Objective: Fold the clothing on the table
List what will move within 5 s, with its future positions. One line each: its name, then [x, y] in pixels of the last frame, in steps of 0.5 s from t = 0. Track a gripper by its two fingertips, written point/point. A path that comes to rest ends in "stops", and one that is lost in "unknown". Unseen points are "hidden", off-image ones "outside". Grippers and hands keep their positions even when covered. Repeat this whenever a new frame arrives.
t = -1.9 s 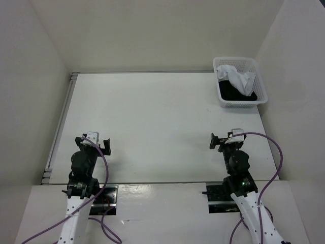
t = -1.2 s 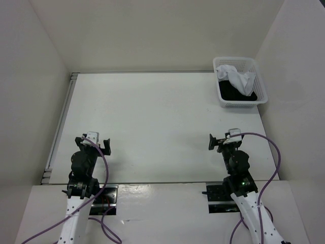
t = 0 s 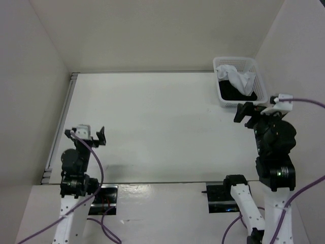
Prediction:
white cloth garment: [238, 79] [238, 79] [238, 79] [238, 79] [238, 78] [237, 74] [237, 67] [188, 84] [175, 104] [176, 107] [176, 107]
robot's left gripper: [83, 124]/[102, 125] [74, 80]/[95, 82] [91, 107]/[108, 108] [90, 106]/[108, 107] [92, 106]/[109, 107] [92, 106]/[109, 108] [93, 106]/[110, 108] [93, 107]/[110, 108] [95, 107]/[111, 109] [97, 105]/[114, 110] [93, 110]/[111, 115]
robot's right gripper: [240, 102]/[263, 105] [234, 88]/[255, 89] [254, 77]/[270, 82] [236, 61]/[251, 62] [242, 78]/[257, 78] [241, 85]/[241, 85] [236, 44]/[236, 44] [196, 48]/[196, 48] [179, 86]/[192, 80] [187, 97]/[205, 83] [180, 129]/[192, 118]

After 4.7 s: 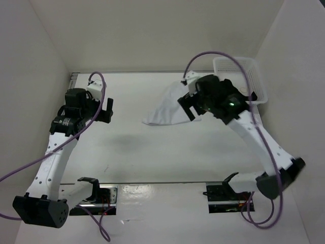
white cloth garment: [176, 107] [176, 107] [176, 107] [171, 108] [171, 117] [176, 129] [176, 129] [176, 129] [176, 129] [173, 134] [167, 141]
robot's left gripper: [95, 107]/[112, 112] [92, 111]/[110, 115] [92, 113]/[109, 117] stops
robot's right gripper: [187, 111]/[202, 99] [174, 122]/[186, 112] [156, 115]/[168, 109] [147, 123]/[153, 119] [159, 137]/[159, 137] [180, 150]/[181, 135] [159, 136]/[166, 121] [156, 138]/[165, 125] [161, 136]/[169, 128] [166, 135]/[166, 135] [161, 152]/[161, 152]

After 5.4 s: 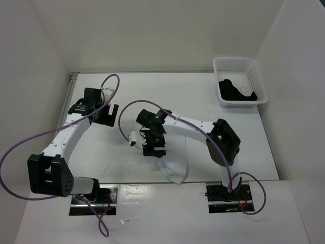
robot's left gripper: [97, 118]/[114, 123] [118, 125]/[131, 128] [127, 126]/[136, 128] [130, 124]/[136, 126] [130, 124]/[135, 125] [131, 123]/[136, 124] [133, 124]/[133, 124] [132, 124]/[132, 124] [130, 125]/[130, 125] stops
robot's right gripper: [159, 157]/[156, 143] [160, 136]/[164, 118] [176, 132]/[184, 117] [177, 132]/[186, 118] [177, 132]/[186, 120] [178, 133]/[187, 122] [179, 122]/[189, 114] [178, 127]/[185, 121] [176, 126]/[182, 123] stops

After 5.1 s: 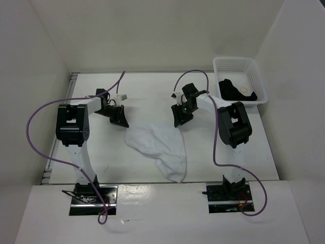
white cloth garment: [161, 147] [161, 147] [158, 131] [153, 108] [149, 102] [155, 114] [157, 133] [157, 131] [156, 129] [157, 138] [158, 143]
robot's left gripper: [128, 127]/[128, 127] [128, 127]/[128, 127] [127, 124]/[127, 124] [124, 85]/[124, 85] [115, 74]/[115, 74] [111, 98]/[111, 98] [118, 114]/[118, 114] [125, 109]/[125, 109] [118, 96]/[118, 96] [116, 115]/[116, 115] [131, 113]/[131, 113]
robot's right gripper: [175, 126]/[181, 124] [176, 124]/[177, 123] [177, 120]/[177, 120] [181, 84]/[181, 84] [188, 76]/[188, 76] [196, 88]/[196, 88] [193, 103]/[193, 103] [188, 102]/[188, 102] [191, 90]/[191, 90] [195, 107]/[195, 107] [183, 111]/[183, 111]

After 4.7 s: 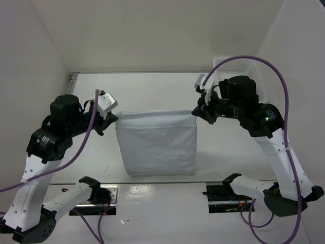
white cloth garment: [157, 142] [158, 143] [160, 141] [163, 137] stops
robot's left gripper: [118, 117]/[118, 117] [134, 115]/[134, 115] [129, 112]/[134, 116] [128, 102]/[136, 106] [99, 77]/[118, 82] [91, 108]/[110, 110] [99, 118]/[115, 119] [113, 114]/[128, 116] [128, 112]/[139, 113] [130, 110]/[138, 111] [134, 111]/[139, 112]
robot's right gripper: [193, 111]/[193, 111] [182, 113]/[182, 113] [183, 111]/[183, 111] [178, 104]/[186, 97] [197, 88]/[215, 82] [222, 103]/[242, 102] [219, 107]/[237, 107] [202, 108]/[218, 105] [194, 109]/[203, 107] [191, 107]/[199, 104] [190, 108]/[199, 105]

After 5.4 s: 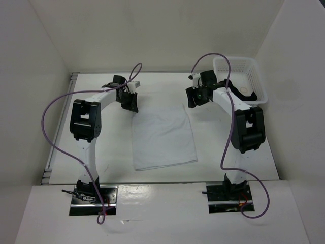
white cloth garment: [163, 137] [163, 137] [163, 137] [163, 137] [163, 137] [162, 137] [162, 137] [162, 133] [161, 124] [161, 118] [162, 123]
robot's left gripper: [137, 112]/[138, 112] [137, 111]/[137, 111] [135, 110]/[138, 111] [134, 110]/[135, 111] [135, 110]/[135, 110] [135, 111]/[135, 111] [135, 110]/[135, 110] [135, 109]/[135, 109] [134, 94]/[134, 94] [133, 87]/[133, 87] [132, 110]/[132, 110]
robot's right gripper: [189, 106]/[197, 103] [181, 108]/[188, 105] [180, 108]/[187, 105] [180, 108]/[187, 105] [179, 107]/[185, 104] [178, 106]/[183, 104] [178, 106]/[182, 104] [179, 104]/[179, 104] [181, 87]/[181, 87] [185, 88]/[185, 88] [187, 95]/[187, 95]

